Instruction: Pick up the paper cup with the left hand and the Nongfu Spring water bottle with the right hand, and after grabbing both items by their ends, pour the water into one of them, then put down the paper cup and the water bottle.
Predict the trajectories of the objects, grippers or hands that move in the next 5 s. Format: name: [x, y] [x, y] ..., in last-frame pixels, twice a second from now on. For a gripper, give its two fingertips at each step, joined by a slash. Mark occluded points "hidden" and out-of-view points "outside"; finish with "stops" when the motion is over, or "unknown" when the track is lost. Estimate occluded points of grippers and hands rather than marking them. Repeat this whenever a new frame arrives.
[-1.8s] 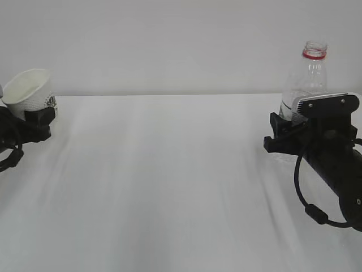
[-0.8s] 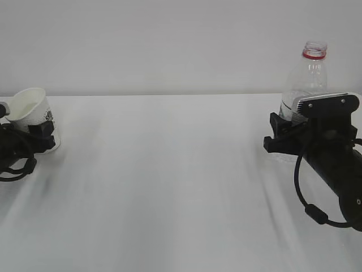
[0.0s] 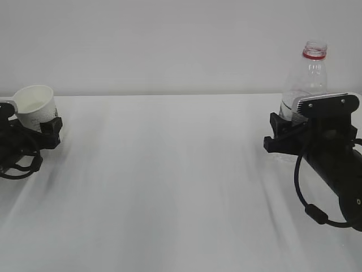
clear water bottle with red label: [300, 105] [300, 105] [300, 105] [300, 105] [297, 102] [287, 98] [274, 99] [266, 98] stops
robot's left gripper: [27, 121]/[56, 122] [20, 121]/[52, 121] [9, 138]/[42, 138] [1, 128]/[33, 129] [1, 123]/[32, 127] stops
robot's right gripper: [273, 120]/[298, 116] [273, 120]/[298, 116] [273, 120]/[298, 116] [273, 120]/[298, 116] [272, 115]/[297, 111] [265, 114]/[288, 111] [253, 108]/[275, 104] [247, 107]/[268, 104] [246, 110]/[269, 106] [245, 105]/[271, 101] [241, 104]/[271, 100]

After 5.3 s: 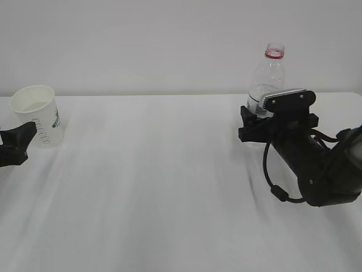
robot's left gripper: [0, 124]/[30, 126] outside/[26, 125] outside/[11, 101] outside outside outside outside stops
robot's right gripper: [246, 113]/[277, 107] [251, 113]/[283, 105] [261, 107]/[295, 99] [278, 111]/[315, 103] [295, 94]/[335, 86] [312, 81]/[355, 72] [353, 68]/outside outside outside outside outside

